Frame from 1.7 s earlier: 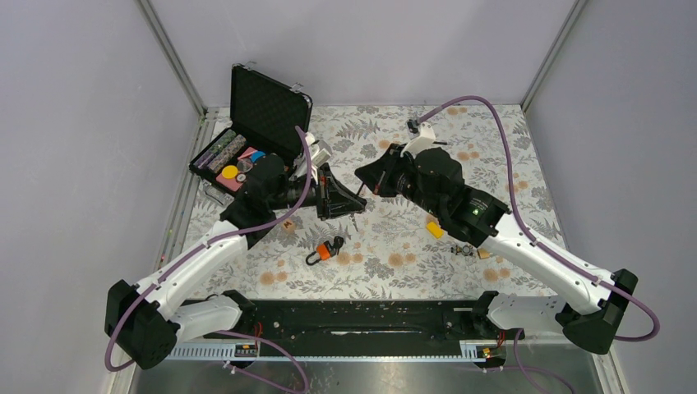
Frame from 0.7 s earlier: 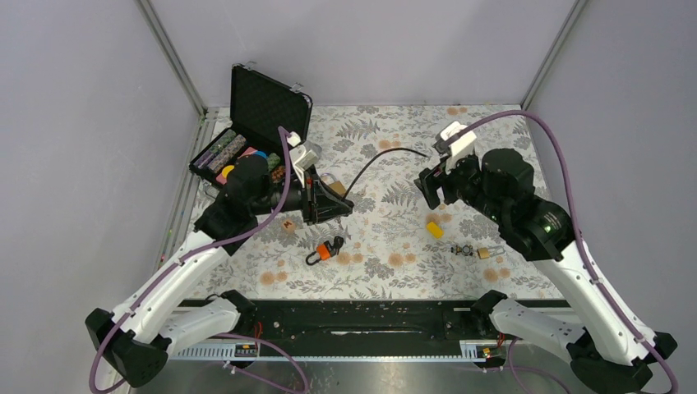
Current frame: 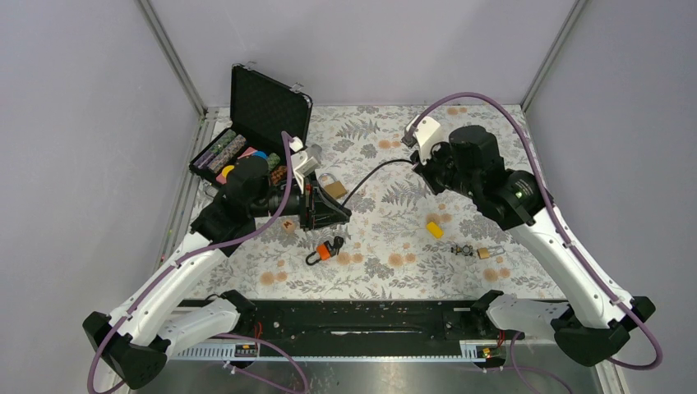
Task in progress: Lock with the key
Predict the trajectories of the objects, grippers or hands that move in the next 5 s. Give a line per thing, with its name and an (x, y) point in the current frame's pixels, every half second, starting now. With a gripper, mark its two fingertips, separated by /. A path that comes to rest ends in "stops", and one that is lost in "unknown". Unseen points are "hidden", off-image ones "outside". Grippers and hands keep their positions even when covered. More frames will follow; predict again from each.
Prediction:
black cable lock: (367, 183) (364, 175) (360, 175) (361, 179) (363, 180) (363, 180) (361, 171) (352, 154) (343, 139) (341, 145) (339, 150)
small silver keys: (341, 230) (345, 215) (351, 213) (358, 213) (360, 211) (360, 210) (359, 205) (357, 196) (352, 187) (351, 192) hidden
robot's left gripper: (348, 213)/(350, 217) (350, 195)/(352, 200) (364, 189)/(365, 195) (367, 195)/(367, 201) (367, 192)/(367, 199) (367, 191)/(367, 197) (366, 184)/(366, 189) (359, 165)/(360, 170) (359, 162)/(359, 166) (358, 174)/(355, 179) (356, 179)/(353, 184)
robot's right gripper: (417, 168)/(418, 167) (398, 185)/(398, 185) (365, 169)/(365, 169) (369, 174)/(369, 174) (367, 179)/(367, 179) (367, 181)/(367, 181) (363, 176)/(363, 176) (357, 201)/(369, 181) (352, 212)/(358, 193) (343, 204)/(341, 185) (346, 200)/(342, 189)

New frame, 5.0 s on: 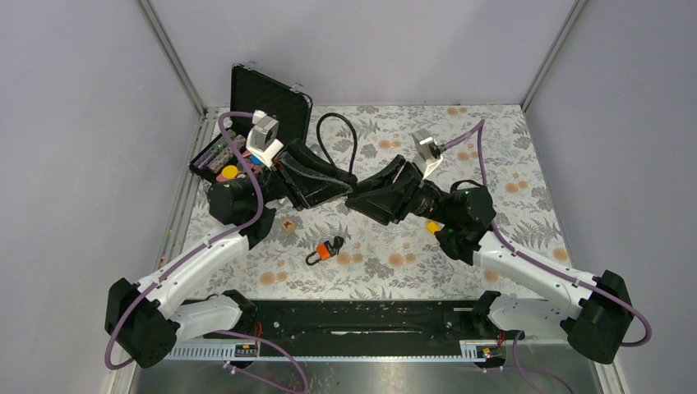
black cable lock: (339, 150) (341, 148) (346, 134) (343, 151) (338, 149) (334, 144) (334, 144) (333, 144) (334, 144) (333, 151) (328, 161)
small silver keys: hidden hidden (354, 182) (355, 192) (353, 191) (350, 189) (349, 186) (348, 185) (348, 186) (347, 196) (347, 207)
robot's left gripper: (356, 179)/(353, 184) (356, 178)/(354, 183) (359, 160)/(360, 162) (356, 173)/(359, 174) (347, 163)/(350, 164) (351, 166)/(354, 168) (351, 165)/(353, 168) (352, 166)/(354, 169) (352, 166)/(354, 169) (354, 172)/(356, 175) (342, 181)/(344, 183)
robot's right gripper: (345, 199)/(342, 189) (343, 193)/(343, 193) (351, 177)/(351, 177) (358, 191)/(358, 191) (351, 214)/(367, 199) (337, 198)/(347, 187) (336, 195)/(342, 186) (343, 191)/(345, 186) (344, 189)/(344, 187) (346, 196)/(346, 196) (341, 205)/(341, 205)

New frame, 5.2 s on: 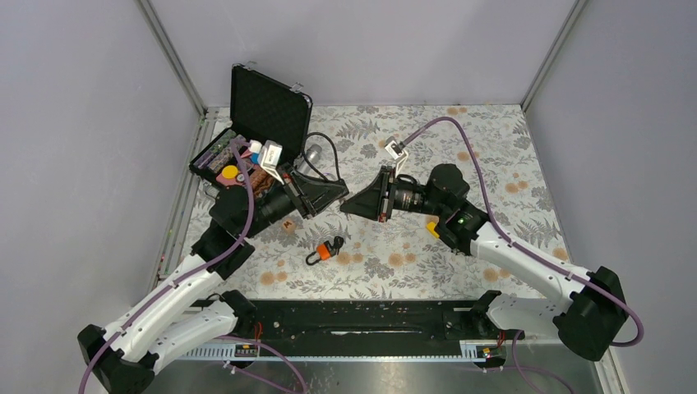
black cable lock: (325, 163) (326, 159) (327, 155) (324, 152) (326, 162) (329, 172) (325, 170) (322, 170) (323, 173) stops
small silver keys: (345, 208) hidden hidden hidden hidden (346, 211) (344, 211) (343, 213) (345, 218) (346, 223) (346, 225)
robot's right gripper: (340, 207)/(341, 206) (340, 205)/(345, 190) (336, 194)/(337, 187) (336, 190)/(336, 189) (340, 198)/(340, 197) (342, 204)/(342, 202) (342, 201)/(342, 200) (338, 205)/(338, 204) (341, 212)/(341, 211) stops

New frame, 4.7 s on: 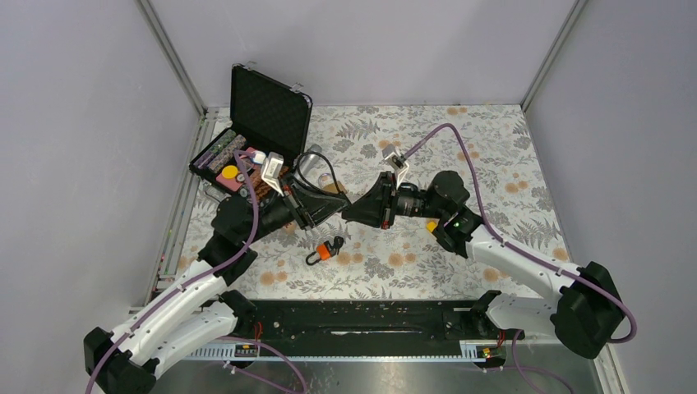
black cable lock: (325, 178) (324, 178) (324, 178) (315, 160) (312, 154) (316, 160) (319, 163) stops
small silver keys: (346, 224) (346, 225) (348, 219) (342, 193) (339, 184) (339, 191) (340, 196) hidden (340, 199) stops
robot's left gripper: (343, 194)/(344, 197) (342, 194)/(344, 197) (342, 193)/(344, 196) (334, 165)/(336, 169) (335, 170)/(336, 175) (339, 178)/(340, 182) (339, 178)/(340, 182) (339, 179)/(340, 183) (337, 177)/(339, 181) (338, 177)/(339, 182) (342, 182)/(343, 187)
robot's right gripper: (342, 215)/(343, 214) (343, 215)/(343, 214) (344, 214)/(344, 213) (349, 236)/(352, 226) (347, 210)/(350, 191) (336, 204)/(337, 190) (334, 202)/(335, 191) (333, 197)/(333, 194) (341, 213)/(341, 211) (347, 224)/(349, 206) (334, 201)/(334, 196)

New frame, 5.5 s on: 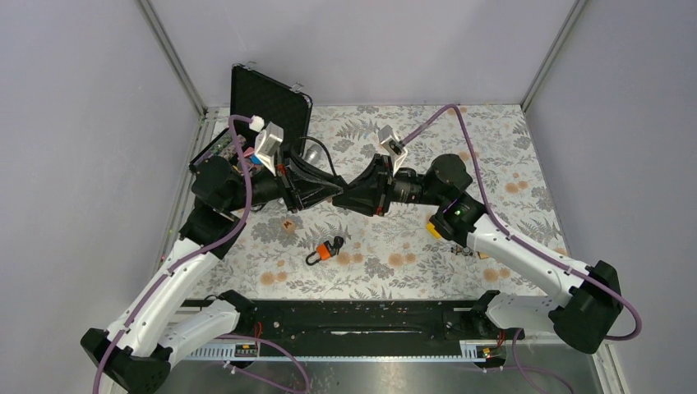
black cable lock: (321, 164) (319, 163) (322, 166) (327, 179) (326, 172) (327, 181) (325, 167) (341, 159) (382, 172) (404, 188) (404, 188)
small silver keys: hidden hidden (344, 210) (354, 219) (351, 215) (352, 222) (362, 210) (385, 197) (414, 193) (421, 196) hidden
robot's left gripper: (342, 181)/(343, 186) (340, 179)/(342, 184) (340, 182)/(341, 186) (343, 196)/(344, 201) (345, 188)/(346, 192) (343, 199)/(344, 203) (336, 176)/(337, 181) (356, 168)/(358, 170) (398, 196)/(401, 196) (408, 199)/(416, 199) (391, 194)/(405, 193)
robot's right gripper: (332, 201)/(332, 196) (332, 198)/(332, 193) (333, 199)/(333, 199) (342, 212)/(342, 212) (339, 206)/(339, 206) (343, 218)/(343, 218) (342, 226)/(342, 226) (390, 182)/(390, 182) (417, 184)/(417, 184) (424, 192)/(425, 193) (417, 189)/(431, 194)

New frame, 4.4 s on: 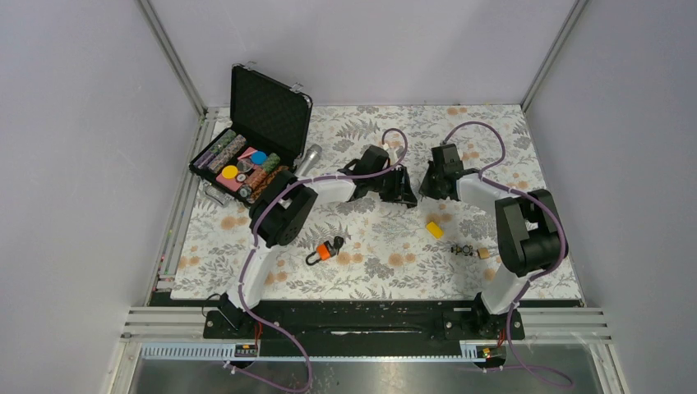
small brass padlock: (489, 253) (489, 253) (489, 253) (489, 253) (489, 253) hidden (489, 255) (485, 255) hidden (441, 246) (441, 246)
dark keychain with keys: (463, 250) (463, 250) (463, 250) (463, 250) (463, 250) (463, 250) (464, 251) (462, 250) (438, 248) (420, 247) (420, 246)
robot's left gripper: (409, 200)/(416, 200) (395, 194)/(408, 193) (364, 187)/(378, 185) (345, 188)/(361, 185) (344, 171)/(368, 169) (318, 170)/(346, 168) (313, 172)/(341, 170) stops
robot's right gripper: (423, 192)/(424, 192) (417, 189)/(430, 195) (424, 191)/(438, 197) (435, 204)/(460, 214) (447, 222)/(470, 235) (467, 228)/(482, 250) (470, 245)/(476, 261) (471, 246)/(473, 251) (440, 245)/(442, 249) (432, 227)/(445, 247) (438, 235)/(448, 248)

